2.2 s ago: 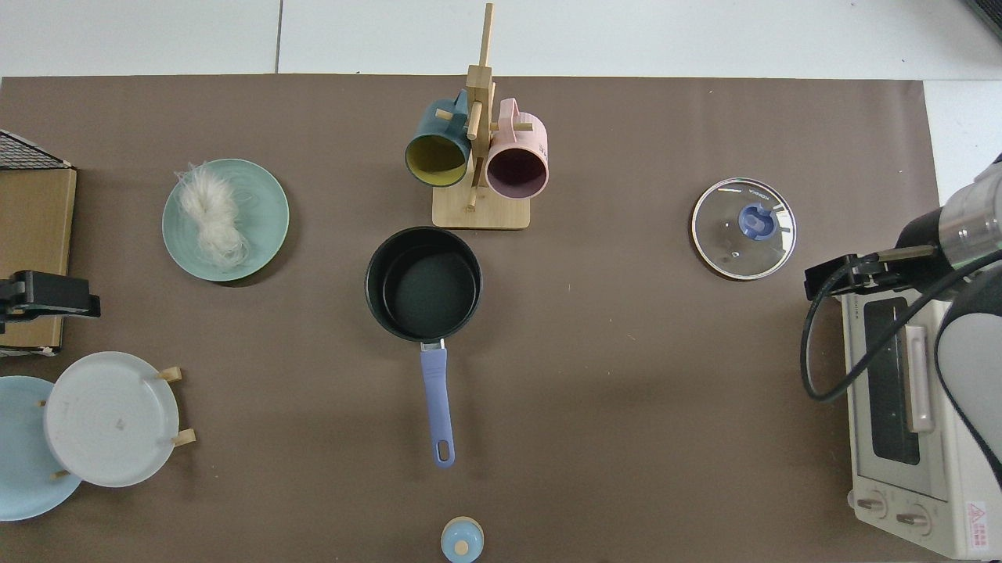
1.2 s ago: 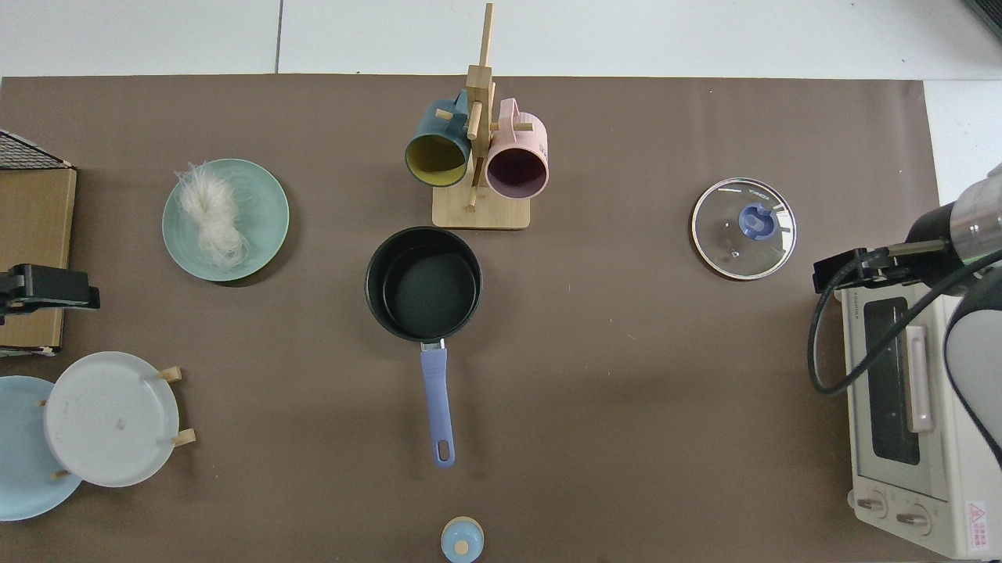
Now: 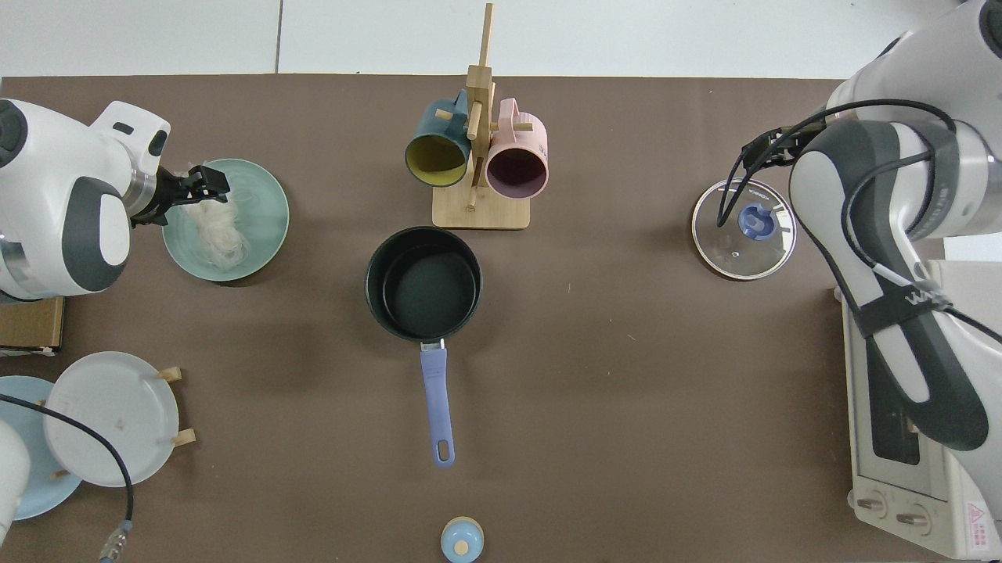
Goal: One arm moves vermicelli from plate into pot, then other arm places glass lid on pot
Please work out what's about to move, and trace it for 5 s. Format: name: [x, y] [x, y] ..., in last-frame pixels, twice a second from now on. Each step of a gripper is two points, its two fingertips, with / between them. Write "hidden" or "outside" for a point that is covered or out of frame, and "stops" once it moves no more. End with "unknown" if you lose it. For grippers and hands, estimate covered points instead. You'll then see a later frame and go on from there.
white vermicelli bundle: [211, 216] [212, 217] [214, 220] [211, 209] [268, 234] [377, 266] [419, 286] [429, 291] stops
glass lid with blue knob: [744, 228] [744, 228] [744, 228] [744, 228] [744, 226] [750, 218] [777, 219] [815, 239] [838, 271] [729, 284] [539, 305]
robot's left gripper: [219, 198]/[162, 219] [231, 190]/[177, 211] [239, 207]/[202, 221] [231, 199]/[205, 207] [266, 216]/[234, 226] [393, 251]/[366, 260] [437, 272]/[413, 280] [442, 277]/[419, 285] [447, 274]/[407, 288] [378, 244]/[313, 266] [194, 258]/[111, 281]
robot's right gripper: [824, 160]/[758, 165] [805, 211]/[748, 211] [788, 217]/[733, 218] [786, 222]/[731, 223] [777, 223]/[739, 224] [780, 212]/[741, 214] [811, 205]/[768, 207] [864, 230]/[814, 232] [895, 264]/[841, 266] [782, 279]/[726, 279] [579, 302]/[525, 297]

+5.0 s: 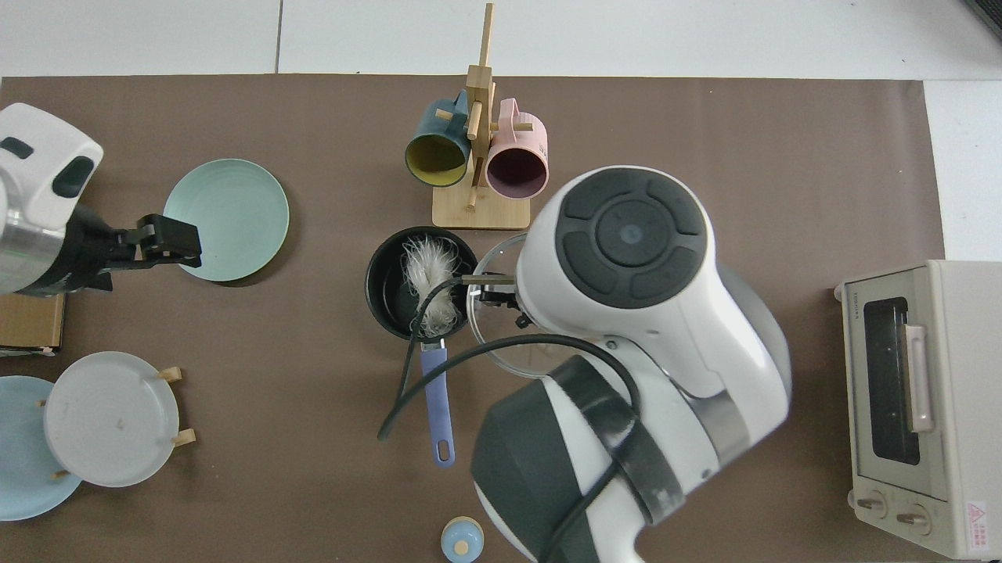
robot's left gripper: [194, 258]/[111, 281] [110, 276]/[25, 291] stops
robot's right gripper: [579, 302]/[525, 297] [456, 281]/[411, 275] [441, 279]/[398, 274] [442, 281]/[399, 278] [446, 282]/[403, 279] [453, 276]/[410, 272] [449, 276]/[407, 272] [448, 278]/[406, 274] [447, 279]/[405, 276] [449, 280]/[403, 276] [457, 282]/[395, 277]

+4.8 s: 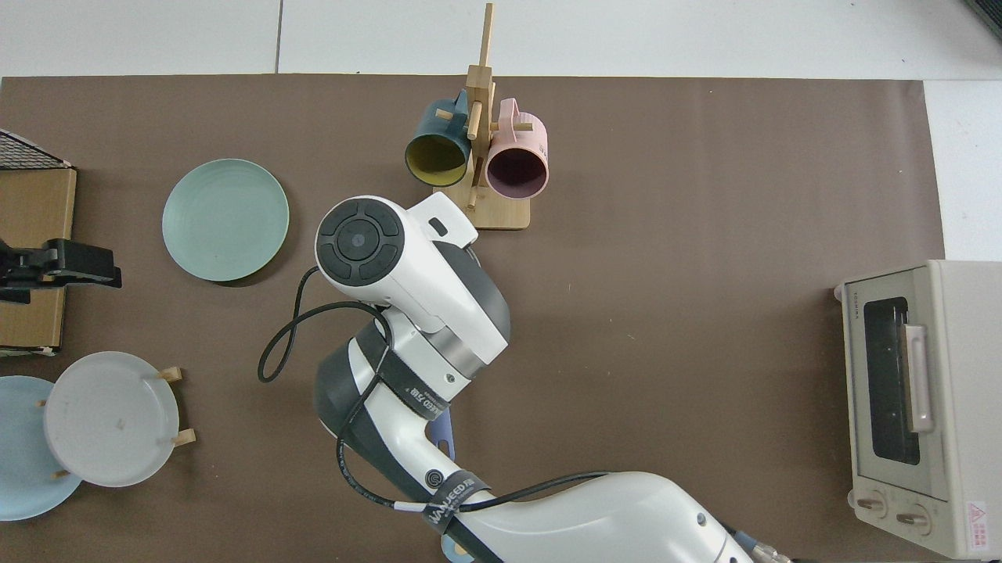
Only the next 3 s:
robot's right gripper: [456, 280]/[394, 275] [466, 273]/[398, 266] [624, 268]/[543, 259] [790, 289]/[705, 286] [872, 281]/[790, 279] [926, 270]/[847, 269] [965, 257]/[886, 253]

